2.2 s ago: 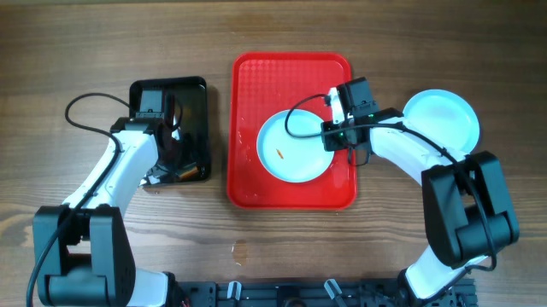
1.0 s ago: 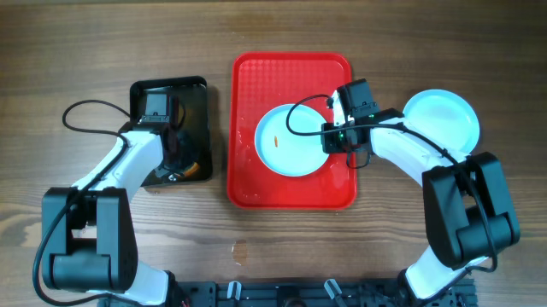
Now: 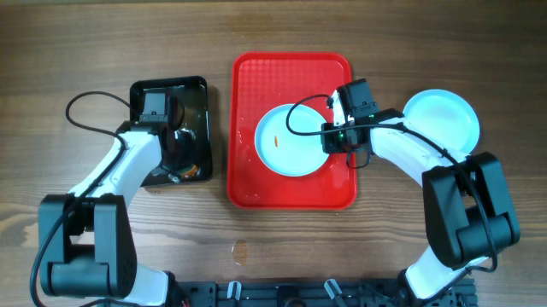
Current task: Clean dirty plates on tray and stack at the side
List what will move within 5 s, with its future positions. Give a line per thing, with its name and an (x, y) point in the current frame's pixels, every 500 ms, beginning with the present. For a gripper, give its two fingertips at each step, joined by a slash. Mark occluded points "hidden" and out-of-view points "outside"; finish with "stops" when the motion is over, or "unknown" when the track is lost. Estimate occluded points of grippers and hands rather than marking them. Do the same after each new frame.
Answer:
light blue plate: (292, 140) (292, 140) (292, 141) (291, 142) (287, 145) (285, 146) (290, 146) (291, 154) (305, 134) (309, 124) (308, 121)
green and orange sponge: (186, 163) (220, 112) (279, 130) (286, 142) (270, 143) (243, 140) (202, 132) (185, 157) stops
robot's left gripper: (178, 160)/(178, 160) (215, 113)/(216, 113) (286, 133)/(286, 133) (277, 142)/(277, 142) (257, 140)/(257, 140) (241, 137)/(241, 137) (199, 127)/(199, 127) (176, 151)/(176, 151) (157, 159)/(196, 150) stops
robot's right gripper: (325, 141)/(329, 141) (325, 141)/(329, 141) (325, 142)/(328, 142) (325, 142)/(325, 142) (326, 145)/(326, 145) (322, 150)/(322, 150) (328, 147)/(328, 147) (327, 149)/(327, 149) (345, 117)/(346, 117) (339, 115)/(339, 115) (335, 117)/(335, 117)

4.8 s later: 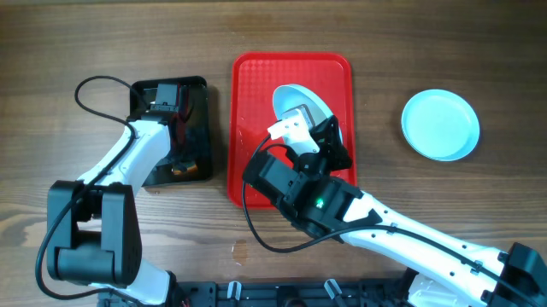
light blue plate: (308, 122) (309, 121) (303, 121) (373, 87) (410, 108) (440, 125) stops
robot's right gripper: (334, 118)/(334, 118) (335, 117)/(335, 117) (333, 116)/(333, 116) (421, 99)/(421, 99) (480, 132)/(480, 132) (464, 110)/(475, 124) (371, 122)/(411, 109) (370, 124)/(405, 123) (390, 149)/(439, 135) (392, 165)/(442, 157) (381, 158)/(427, 149)

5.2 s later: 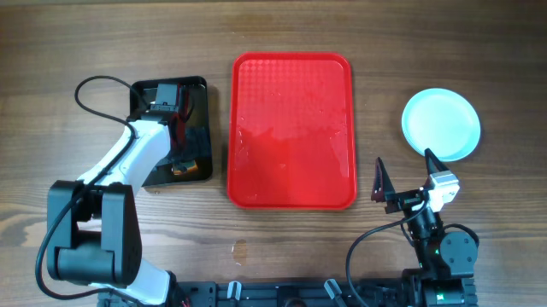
robot's left gripper: (157, 159)/(196, 150) (157, 159)/(196, 150) (162, 156)/(203, 149) (135, 136)/(180, 124) (121, 159)/(166, 152) (131, 166)/(173, 158) stops

